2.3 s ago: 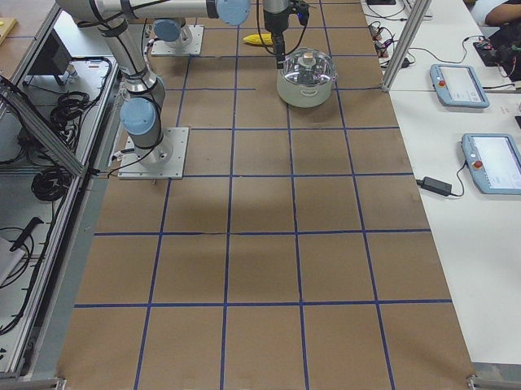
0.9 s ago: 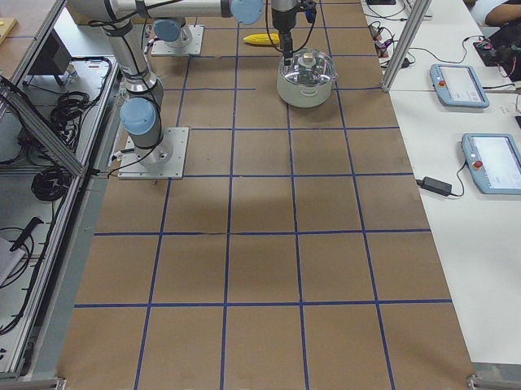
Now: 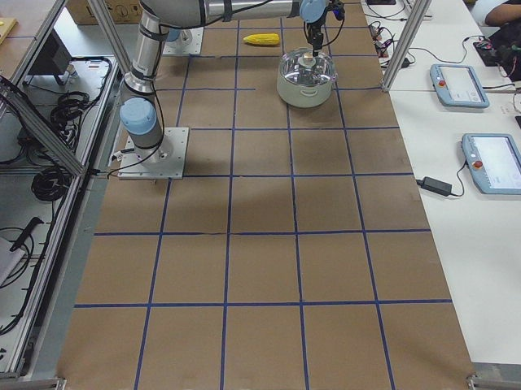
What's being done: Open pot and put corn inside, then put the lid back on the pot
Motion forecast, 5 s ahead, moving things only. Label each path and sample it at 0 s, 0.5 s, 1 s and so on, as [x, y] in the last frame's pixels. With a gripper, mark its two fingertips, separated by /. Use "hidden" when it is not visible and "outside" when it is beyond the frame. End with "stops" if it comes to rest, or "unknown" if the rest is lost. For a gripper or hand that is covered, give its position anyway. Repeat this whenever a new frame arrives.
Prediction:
glass pot lid: [308, 66] [308, 66] [308, 66] [308, 66] [308, 66] [307, 64] [307, 63] [308, 63] [310, 64] [318, 65] [325, 67]
robot's left gripper: outside outside outside outside/[269, 5] [269, 1]/[269, 10] [269, 3]/[268, 12] [268, 9]/[268, 19] [268, 15]/[267, 24] [265, 19]/[265, 28] [267, 27]/[266, 37] [267, 33]/[266, 42]
robot's right gripper: [311, 44]/[315, 56] [310, 49]/[314, 61] [309, 53]/[313, 63] [308, 54]/[312, 65] [309, 55]/[312, 64] [307, 52]/[311, 61] [307, 53]/[310, 60] [308, 53]/[311, 60] [310, 52]/[313, 59] [313, 48]/[317, 55] [322, 45]/[326, 52]

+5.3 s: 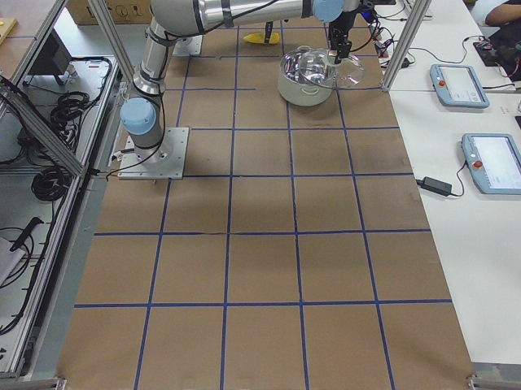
glass pot lid: [331, 68] [340, 84] [341, 90] [341, 90] [341, 90] [341, 89] [340, 86] [334, 75] [327, 65] [319, 65] [311, 66]
yellow corn cob: [261, 38] hidden hidden hidden hidden [307, 75] stops
robot's left gripper: [267, 34]/[266, 41] [275, 30]/[276, 33] [292, 23]/[293, 26] [306, 32]/[307, 35] [315, 48]/[316, 51] [313, 55]/[314, 62] [312, 47]/[314, 59] [308, 19]/[309, 30] outside/[292, 2] outside outside
robot's right gripper: [333, 57]/[338, 64] [342, 73]/[347, 81] [344, 77]/[348, 87] [344, 77]/[348, 87] [344, 76]/[348, 86] [344, 76]/[348, 85] [343, 74]/[348, 83] [341, 68]/[345, 77] [328, 51]/[331, 59] [316, 50]/[317, 58] [311, 54]/[312, 61]

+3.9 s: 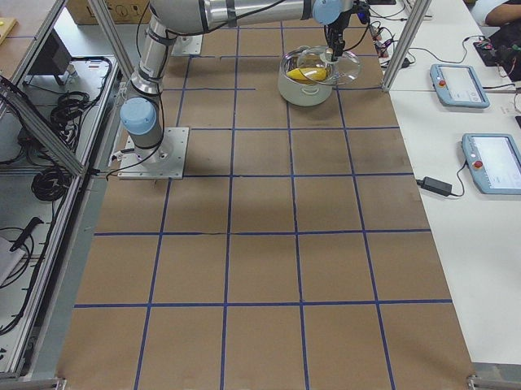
glass pot lid: [329, 65] [321, 65] [313, 66] [308, 66] stops
robot's left gripper: outside/[296, 7] outside stops
robot's right gripper: [332, 54]/[335, 62] [318, 50]/[320, 57] [311, 53]/[313, 60] [310, 55]/[311, 62] [309, 54]/[311, 62] [309, 54]/[310, 61] [308, 55]/[309, 62] [310, 51]/[312, 63] [327, 47]/[331, 63] [331, 53]/[334, 70] [314, 52]/[318, 69]

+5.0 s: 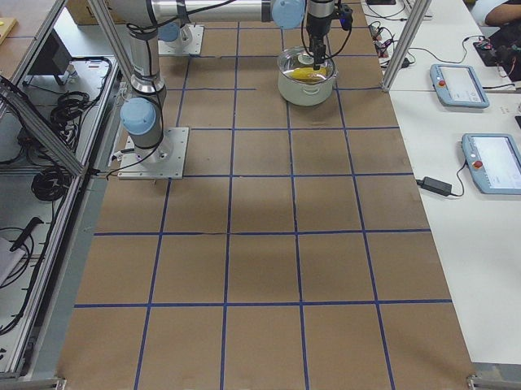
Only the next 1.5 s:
robot's right gripper: [312, 52]/[316, 69] [290, 47]/[293, 64] [280, 49]/[283, 65] [280, 52]/[283, 68]

